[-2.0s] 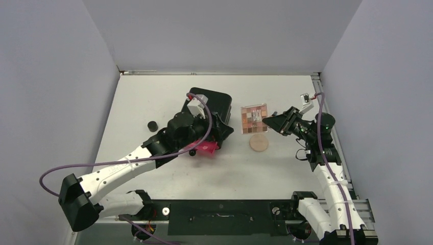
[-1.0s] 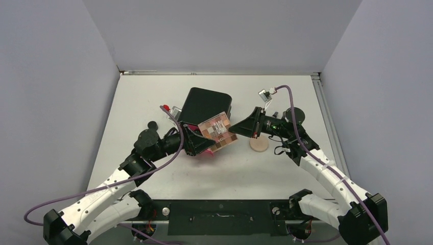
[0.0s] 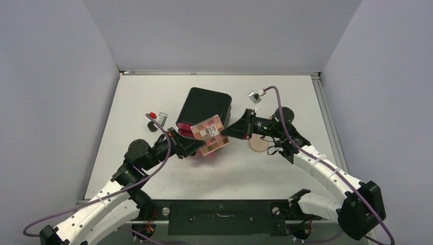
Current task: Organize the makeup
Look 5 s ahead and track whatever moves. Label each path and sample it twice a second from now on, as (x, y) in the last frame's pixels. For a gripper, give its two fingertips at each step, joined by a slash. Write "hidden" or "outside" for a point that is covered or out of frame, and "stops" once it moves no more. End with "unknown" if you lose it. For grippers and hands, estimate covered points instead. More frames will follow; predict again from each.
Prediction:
eyeshadow palette: (210, 135) (205, 135) (189, 137) (180, 143) (182, 143) (188, 142) (192, 140) (195, 139) (197, 139) stops
robot's left gripper: (204, 140)/(205, 141) (200, 139)/(201, 139) (185, 142)/(186, 141) (177, 148)/(178, 146) (180, 148)/(181, 146) (185, 144)/(186, 142) (190, 142)/(191, 140) (194, 141)/(195, 138) (195, 143)/(197, 137) (196, 139)/(199, 134) (197, 140)/(199, 137)
robot's right gripper: (221, 132)/(222, 131) (217, 133)/(222, 132) (219, 128)/(227, 128) (218, 111)/(230, 111) (213, 107)/(228, 107) (209, 111)/(225, 109) stops

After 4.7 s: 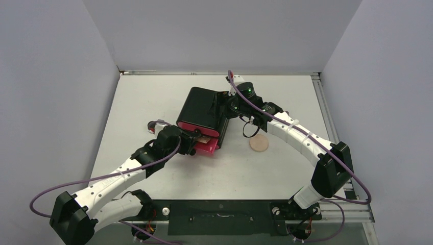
round beige powder puff: (258, 143) (258, 143) (258, 143) (258, 143) (258, 143) (258, 143) (258, 143) (258, 139) (254, 127) (229, 131) (216, 138)
robot's left gripper: (197, 140)/(199, 135) (196, 140)/(197, 138) (195, 141)/(197, 137) (193, 141)/(197, 136) (189, 147)/(198, 140) (191, 144)/(200, 138) (191, 142)/(200, 137) (190, 143)/(199, 138) (197, 145)/(206, 142) (206, 143)/(212, 142) (209, 142)/(212, 142)
robot's right gripper: (208, 113)/(225, 110) (207, 112)/(224, 109) (207, 112)/(224, 109) (230, 103)/(250, 103) (263, 133)/(278, 139) (264, 142)/(273, 145) (263, 145)/(269, 147) (265, 143)/(266, 144) (262, 132)/(263, 133) (238, 126)/(239, 126) (222, 139)/(223, 138)

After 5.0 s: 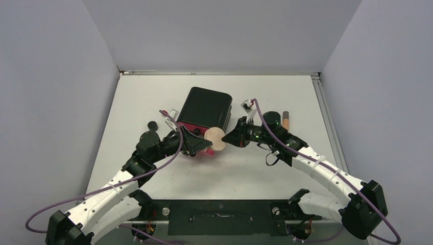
round beige powder puff: (215, 139) (214, 139) (213, 139) (210, 141) (204, 142) (198, 143) (193, 142) (193, 139) (194, 138) (196, 138) (198, 139)
robot's left gripper: (209, 142)/(212, 142) (208, 141)/(210, 141) (207, 141)/(208, 141) (205, 143)/(206, 142) (197, 146)/(198, 146) (190, 150)/(191, 149) (190, 145)/(190, 144) (189, 140)/(189, 139) (190, 140)/(190, 139) (192, 140)/(192, 139) (195, 142)/(195, 141)
robot's right gripper: (222, 138)/(223, 138) (221, 138)/(222, 137) (221, 138)/(222, 138) (221, 139)/(224, 137) (224, 133)/(231, 130) (220, 120)/(229, 118) stops

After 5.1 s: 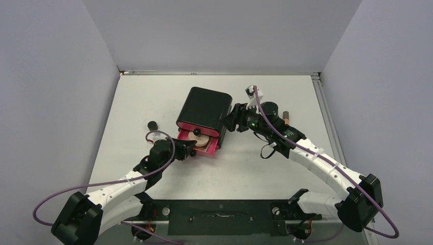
robot's left gripper: (196, 142)/(196, 141) (196, 142)/(197, 137) (192, 142)/(194, 133) (188, 145)/(193, 136) (190, 143)/(192, 140) (188, 140)/(190, 138) (185, 142)/(190, 138) (183, 147)/(192, 141) (184, 158)/(194, 152) (189, 158)/(197, 154) (192, 156)/(196, 154)
robot's right gripper: (220, 120)/(229, 118) (220, 121)/(229, 119) (220, 121)/(229, 119) (220, 121)/(228, 119) (220, 120)/(228, 118) (219, 120)/(228, 118) (219, 120)/(228, 118) (219, 106)/(236, 104) (224, 95)/(241, 97) (215, 96)/(230, 96) (213, 97)/(226, 96)

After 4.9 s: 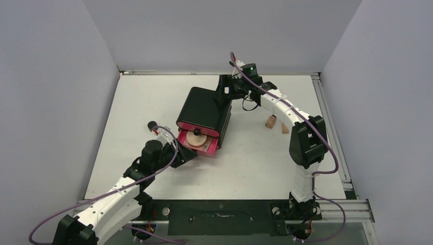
pink drawer with black knob: (199, 142) (199, 139) (202, 132) (203, 126) stops
pink drawer with black knob: hidden hidden (203, 133) (203, 133) (203, 133) (203, 133) (203, 133) (203, 133) (202, 135) (199, 141) (196, 146)
robot's left gripper: (192, 157)/(197, 154) (193, 155)/(196, 153) (194, 148)/(197, 146) (199, 143)/(202, 141) (192, 147)/(199, 143) (190, 154)/(197, 150) (196, 148)/(200, 146) (197, 145)/(200, 143) (197, 145)/(200, 143) (192, 150)/(196, 149) (188, 157)/(191, 155)

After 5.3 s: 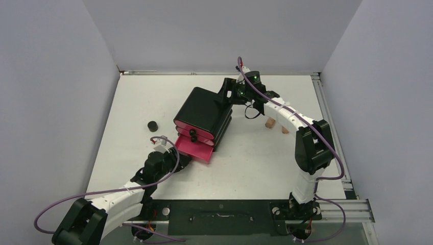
beige foundation tube with gray cap: (286, 122) (286, 122) (286, 122) (286, 122) (286, 122) (286, 122) (287, 123) (288, 124) (278, 124) (250, 130) (231, 139)
robot's left gripper: (187, 159)/(191, 158) (186, 160)/(192, 158) (184, 161)/(194, 158) (182, 160)/(194, 156) (183, 159)/(194, 156) (183, 159)/(194, 157) (183, 159)/(194, 157) (183, 162)/(194, 159) (186, 156)/(196, 154) (195, 150)/(205, 151) (209, 152)/(220, 155)
robot's right gripper: (215, 99)/(228, 100) (215, 100)/(229, 101) (225, 94)/(241, 95) (272, 90)/(289, 97) (281, 111)/(293, 117) (283, 113)/(293, 116) (283, 117)/(290, 119) (285, 121)/(291, 123) (287, 110)/(292, 113) (244, 120)/(248, 123) (227, 128)/(231, 130)

